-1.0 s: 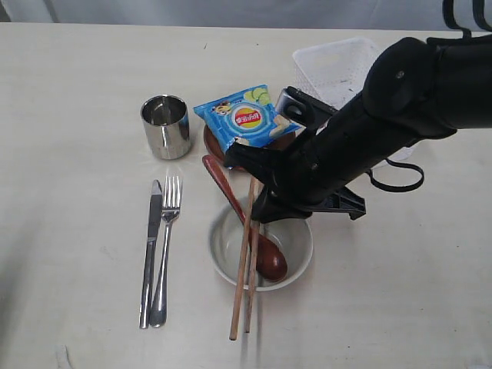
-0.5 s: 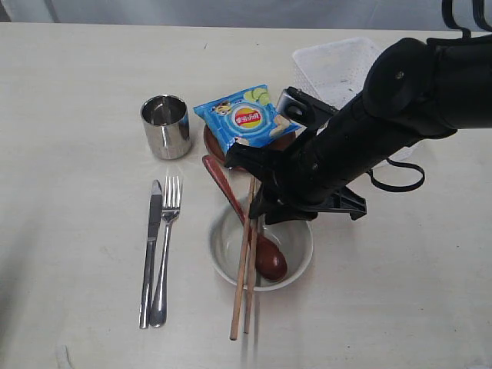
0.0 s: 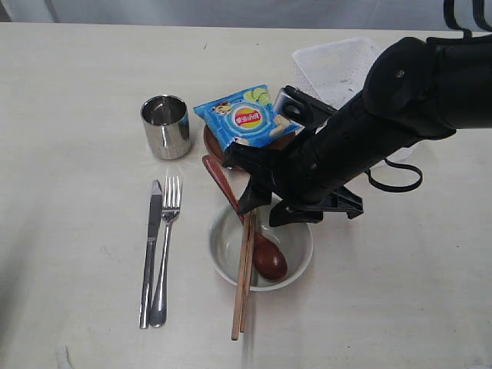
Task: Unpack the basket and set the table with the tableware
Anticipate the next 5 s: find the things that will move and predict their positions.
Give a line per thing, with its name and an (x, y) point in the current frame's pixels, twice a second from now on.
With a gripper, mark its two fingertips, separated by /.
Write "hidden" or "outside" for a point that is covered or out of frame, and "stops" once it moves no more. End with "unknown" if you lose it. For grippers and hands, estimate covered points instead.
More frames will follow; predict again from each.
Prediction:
robot's right gripper: (241, 207)/(273, 219) (231, 154)/(267, 162) (288, 20)/(325, 24) outside outside outside outside outside outside outside outside

